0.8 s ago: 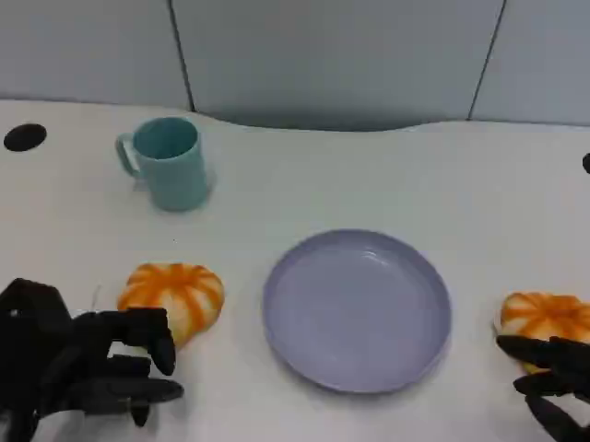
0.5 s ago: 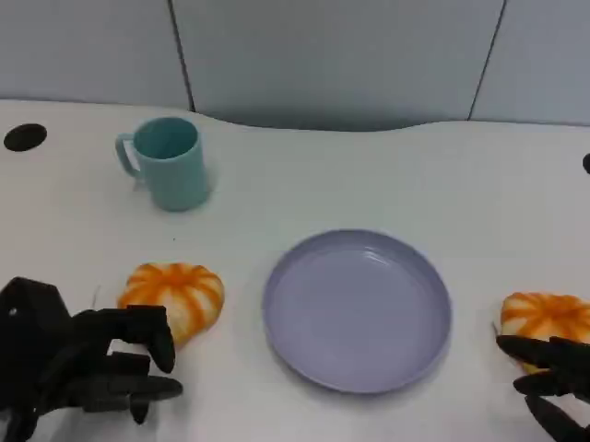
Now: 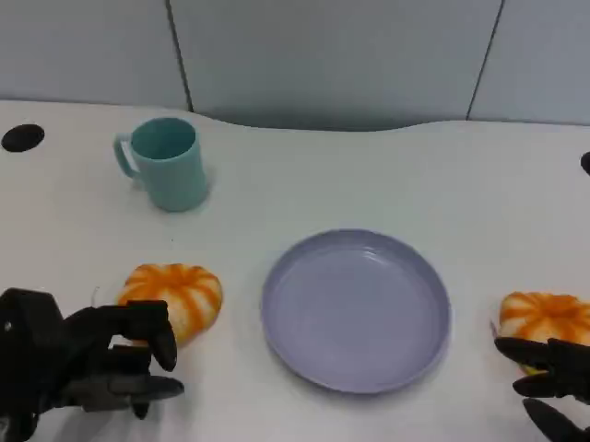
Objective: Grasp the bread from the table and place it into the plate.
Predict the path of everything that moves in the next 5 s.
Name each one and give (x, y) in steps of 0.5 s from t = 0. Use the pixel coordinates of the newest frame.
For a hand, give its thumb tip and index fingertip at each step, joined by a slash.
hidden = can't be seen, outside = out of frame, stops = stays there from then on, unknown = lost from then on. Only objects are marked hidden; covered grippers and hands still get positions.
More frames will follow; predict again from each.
orange striped bread: (171, 305) (171, 305) (171, 305) (171, 305) (171, 305) (172, 304) (176, 296) (173, 281) (186, 261) (216, 210) (266, 207)
left robot hand: (183, 388)/(171, 368) (161, 378)/(187, 325) (160, 360)/(194, 282) (162, 344)/(201, 246) (175, 338)/(205, 247) (174, 339)/(201, 256) (181, 326)/(199, 263) (184, 310)/(195, 255) (193, 289)/(202, 239) (219, 243)/(224, 191) (260, 243)/(274, 192)
right robot hand: (524, 401)/(495, 343) (513, 399)/(486, 343) (509, 399)/(483, 341) (507, 400)/(481, 340) (511, 403)/(484, 342) (517, 401)/(491, 336) (534, 392)/(506, 327) (541, 386)/(513, 321) (541, 384)/(515, 319) (535, 379)/(509, 315) (527, 378)/(503, 315)

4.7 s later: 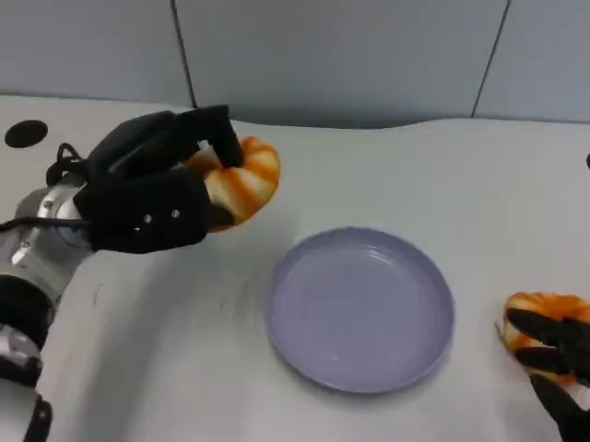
orange striped bread: (229, 183) (291, 223) (354, 263) (349, 263) (335, 278) (322, 292) (317, 298) stops
left robot hand: (231, 219)/(235, 165) (279, 258)/(300, 211) (327, 298)/(365, 257) (321, 293)/(369, 254) (314, 295)/(380, 250) (306, 296)/(390, 245) (288, 251)/(382, 173) (220, 294)/(283, 196) (191, 328)/(227, 241) (189, 351)/(204, 295) (188, 374)/(180, 349)
right robot hand: (531, 376)/(506, 313) (525, 379)/(502, 316) (518, 383)/(497, 319) (518, 383)/(497, 318) (520, 381)/(501, 313) (521, 379)/(505, 309) (522, 378)/(508, 307) (522, 377)/(509, 306) (525, 377)/(511, 307) (528, 378)/(514, 308) (531, 378)/(517, 310)

